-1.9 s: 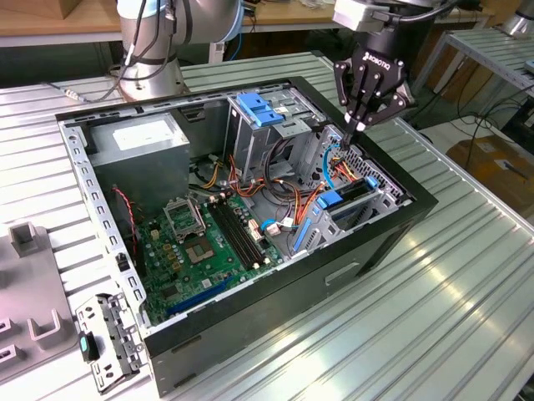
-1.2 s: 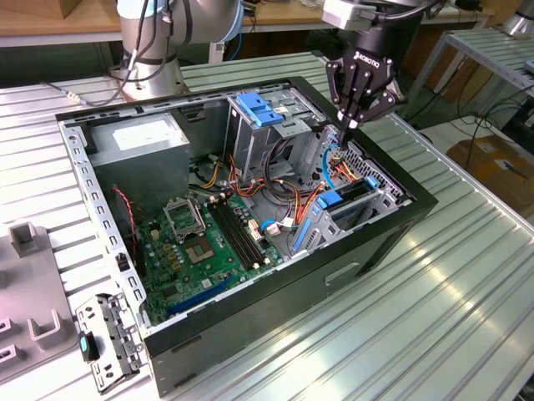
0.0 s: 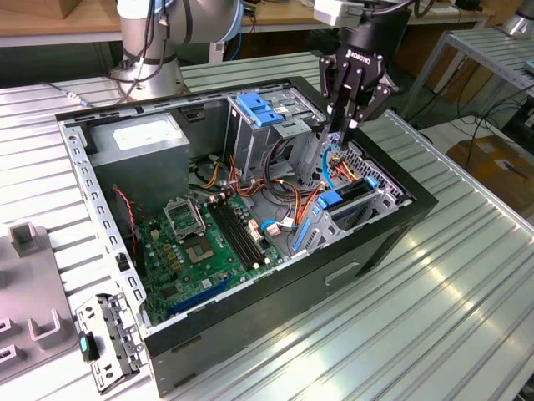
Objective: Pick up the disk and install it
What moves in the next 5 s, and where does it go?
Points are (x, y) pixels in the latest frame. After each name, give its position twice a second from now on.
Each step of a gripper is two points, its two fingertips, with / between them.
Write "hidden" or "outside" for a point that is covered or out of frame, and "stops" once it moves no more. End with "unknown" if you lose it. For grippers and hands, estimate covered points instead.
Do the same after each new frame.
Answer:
gripper: (335, 131)/(347, 139) (335, 135)/(347, 142) (338, 139)/(350, 146) (345, 148)/(349, 150) (345, 153)/(348, 155) (344, 154)/(349, 156) (343, 154)/(350, 158) (345, 156)/(348, 157) (346, 159)/(348, 161) (346, 163)/(348, 165) (343, 165)/(346, 167)

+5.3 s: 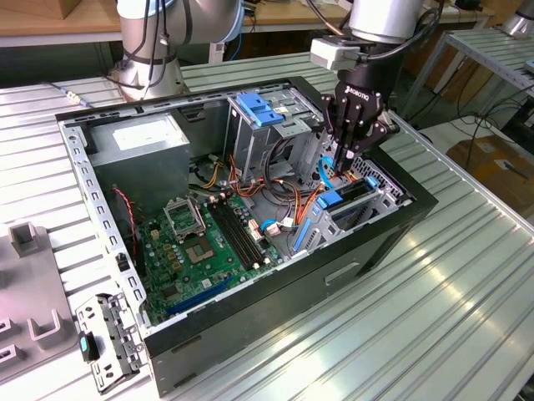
gripper: (342, 165)/(345, 167) (341, 165)/(344, 167) (341, 165)/(344, 167) (342, 165)/(344, 167) (342, 167)/(345, 169) (344, 169)/(347, 171) (347, 172)/(350, 174) (351, 176)/(354, 178) stops

